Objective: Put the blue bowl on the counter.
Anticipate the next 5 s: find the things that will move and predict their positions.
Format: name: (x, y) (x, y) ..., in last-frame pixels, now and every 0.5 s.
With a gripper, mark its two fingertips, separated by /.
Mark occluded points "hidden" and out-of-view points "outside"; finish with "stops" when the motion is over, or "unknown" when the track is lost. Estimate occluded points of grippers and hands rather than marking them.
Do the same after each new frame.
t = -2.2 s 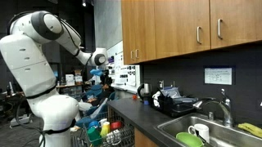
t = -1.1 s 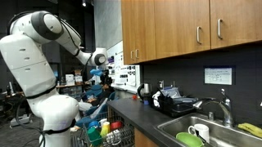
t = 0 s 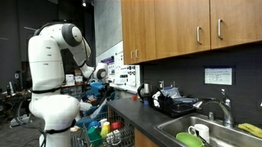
gripper: (108, 100)/(102, 98) (108, 106)/(102, 103) (103, 108)/(98, 105) (99, 109)/(94, 106) (99, 109)/(94, 105) (99, 112)/(95, 108) (94, 115)/(91, 111) (92, 119)/(89, 115) (94, 122)/(91, 118) (94, 124)/(92, 120) (96, 124)/(93, 120)

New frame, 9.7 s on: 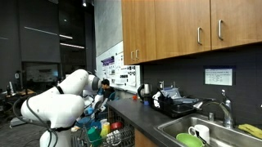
gripper: (96, 121)/(96, 119) (95, 122)/(95, 121) (95, 121)/(95, 120) (94, 115)/(94, 114) (94, 116)/(94, 113) (96, 119)/(95, 114) (96, 120)/(95, 114) (96, 121)/(95, 116) (96, 123)/(95, 118) (96, 123)/(95, 119) (95, 121)/(95, 119)

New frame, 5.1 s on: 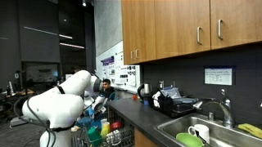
gripper: (95, 121)/(95, 120) (95, 122)/(95, 122) (95, 121)/(95, 121) (94, 117)/(94, 117) (97, 111)/(97, 111) (102, 105)/(102, 104) (101, 107)/(100, 105) (97, 112)/(96, 108) (96, 116)/(94, 112) (95, 120)/(93, 117) (96, 121)/(95, 118)

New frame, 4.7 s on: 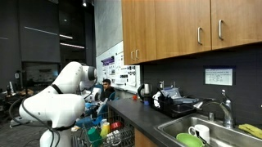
blue bowl: (97, 120) (97, 120) (97, 120) (97, 120) (97, 118) (98, 114) (99, 109) (104, 104) (108, 102) stops
gripper: (95, 121)/(93, 118) (98, 121)/(96, 119) (97, 121)/(96, 120) (97, 120)/(97, 120) (98, 118)/(98, 118) (99, 114)/(99, 114) (99, 108)/(99, 108) (103, 104)/(103, 104) (108, 101)/(108, 101) stops

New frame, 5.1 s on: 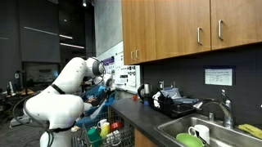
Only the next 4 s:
blue bowl: (109, 102) (111, 101) (113, 101) (114, 101) (113, 101) (114, 102) (114, 102) stops
gripper: (108, 102)/(108, 102) (110, 101)/(110, 101) (112, 101)/(112, 101) (112, 102)/(112, 102) (112, 102)/(112, 102) (112, 103)/(112, 102) (113, 103)/(113, 103) (114, 103)/(115, 102) (111, 104)/(112, 100)

